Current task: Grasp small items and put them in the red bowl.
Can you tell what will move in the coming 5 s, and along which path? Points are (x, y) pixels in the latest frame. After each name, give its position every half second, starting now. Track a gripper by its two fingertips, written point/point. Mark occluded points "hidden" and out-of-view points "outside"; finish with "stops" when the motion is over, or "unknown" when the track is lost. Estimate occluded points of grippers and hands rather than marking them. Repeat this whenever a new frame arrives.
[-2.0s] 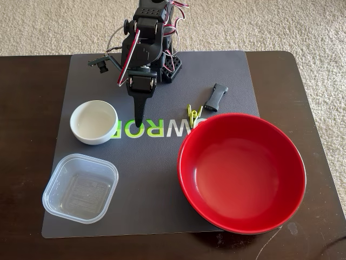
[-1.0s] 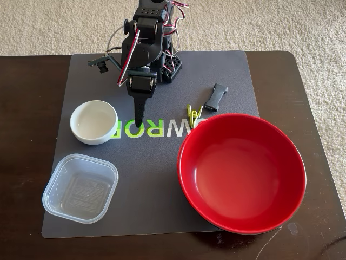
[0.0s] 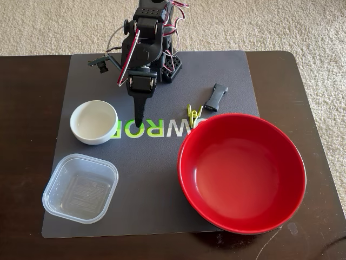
small white bowl: (94, 122) (94, 122) (94, 122) (94, 122) (94, 122) (94, 122) (85, 122) (95, 119) (117, 113) (186, 128) (228, 167)
black robot gripper: (138, 124)/(138, 127) (141, 115)/(143, 118) (144, 107)/(147, 109) (120, 95)/(123, 98) (108, 105)/(111, 106) (90, 108)/(121, 111) (97, 113)/(111, 115) (112, 120)/(117, 122) (131, 127)/(136, 131) (205, 138)/(211, 143) (247, 178)/(253, 182)

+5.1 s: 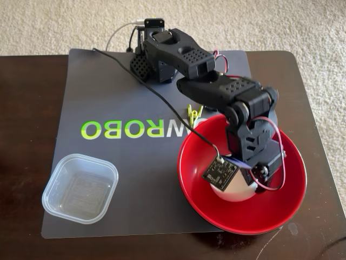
clear plastic container: (81, 188) (81, 188) (81, 188) (81, 188) (84, 181) (110, 164) (170, 158) (239, 164) (259, 165) stops
black robot gripper: (254, 187)/(260, 192) (254, 182)/(297, 202) (197, 174)/(229, 195) (126, 166)/(136, 183) (88, 155)/(86, 166) (113, 140)/(112, 146) (164, 137)/(164, 143) (227, 146)/(229, 154) (240, 116)/(275, 121) (206, 82)/(243, 80) (200, 82)/(231, 79)

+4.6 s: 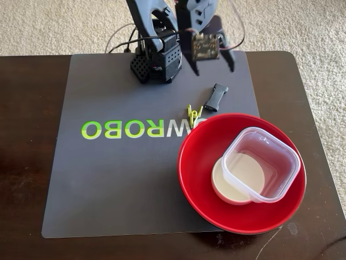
black plastic clip: (216, 97) (216, 97) (216, 97) (216, 97) (215, 114) (213, 131) (211, 147) (209, 143) (202, 145) (198, 166) (198, 178)
yellow wire clip: (194, 116) (194, 116) (194, 116) (194, 116) (191, 117) (189, 117) (186, 118) (186, 118) (186, 118) hidden (186, 118)
black robot gripper: (198, 76)/(233, 71) (201, 84)/(231, 81) (204, 91)/(228, 91) (208, 99)/(226, 100) (207, 114)/(224, 118) (206, 130)/(222, 136) (205, 145)/(220, 153) (205, 138)/(243, 147) (202, 140)/(251, 155) (197, 148)/(240, 172) (187, 124)/(225, 131)

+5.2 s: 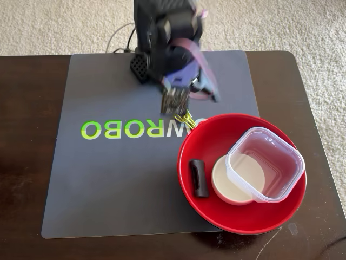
yellow wire clip: (186, 118) (187, 117) (188, 116) (184, 119) (180, 121) (173, 122) (162, 123) (189, 148) (197, 191) (198, 193) (199, 195)
black robot gripper: (181, 108)/(217, 101) (180, 113)/(207, 107) (179, 118)/(198, 112) (176, 120)/(192, 115) (172, 121)/(186, 117) (166, 122)/(177, 119) (156, 123)/(167, 124) (184, 145)/(195, 149) (189, 185)/(200, 191) (155, 172)/(161, 181) (122, 159)/(121, 171)

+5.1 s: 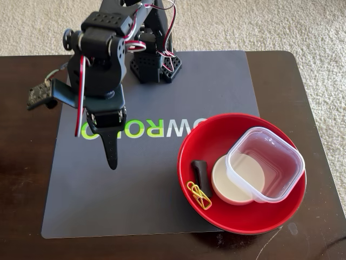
black robot gripper: (115, 156)/(114, 169) (140, 136)/(147, 145) (150, 118)/(162, 129) (148, 120)/(155, 128) (144, 121)/(148, 128) (146, 118)/(146, 121) stops

